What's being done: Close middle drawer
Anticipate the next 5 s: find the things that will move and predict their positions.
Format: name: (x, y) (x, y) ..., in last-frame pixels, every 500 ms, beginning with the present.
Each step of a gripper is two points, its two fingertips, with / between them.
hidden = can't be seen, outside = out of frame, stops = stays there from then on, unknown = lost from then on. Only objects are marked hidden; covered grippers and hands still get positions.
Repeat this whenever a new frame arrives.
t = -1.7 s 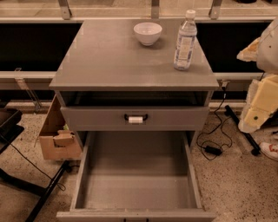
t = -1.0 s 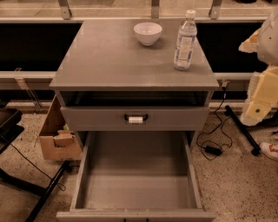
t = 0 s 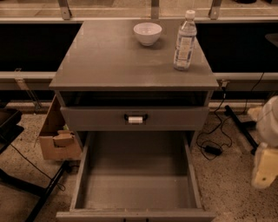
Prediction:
grey drawer with black handle: (136, 173) (136, 173) (136, 173) (136, 173) (136, 173) (136, 173) (136, 173) (136, 173) (136, 173) (136, 167) (136, 164)
robot gripper: (248, 112)/(258, 186) (247, 140)/(255, 210) (238, 167)/(246, 219) (225, 194)/(234, 220) (213, 220)/(222, 220) outside outside outside outside (189, 220)/(191, 220) (180, 220)/(181, 220)

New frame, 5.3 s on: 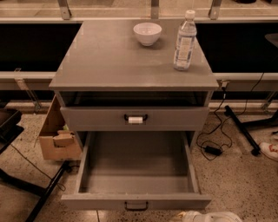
grey drawer with black handle: (136, 161) (137, 154) (138, 147) (137, 139) (137, 135) (137, 131) (136, 129) (137, 127) (137, 127) (137, 124) (137, 123)
robot gripper: (171, 219)/(172, 220) (161, 206)/(162, 209) (152, 193)/(152, 196) (146, 185)/(147, 188) (141, 174)/(142, 177) (141, 168)/(142, 172) (142, 163)/(142, 166) (142, 162)/(143, 165) (142, 162)/(142, 165) (146, 153)/(142, 178) (147, 158)/(144, 180)

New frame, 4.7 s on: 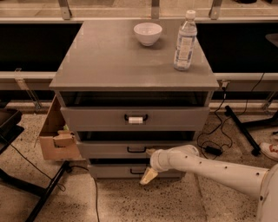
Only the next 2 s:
robot gripper: (147, 150)/(142, 183) (147, 161)/(145, 179) (148, 172)/(148, 175) (152, 188)/(152, 192) (154, 200)/(156, 206)

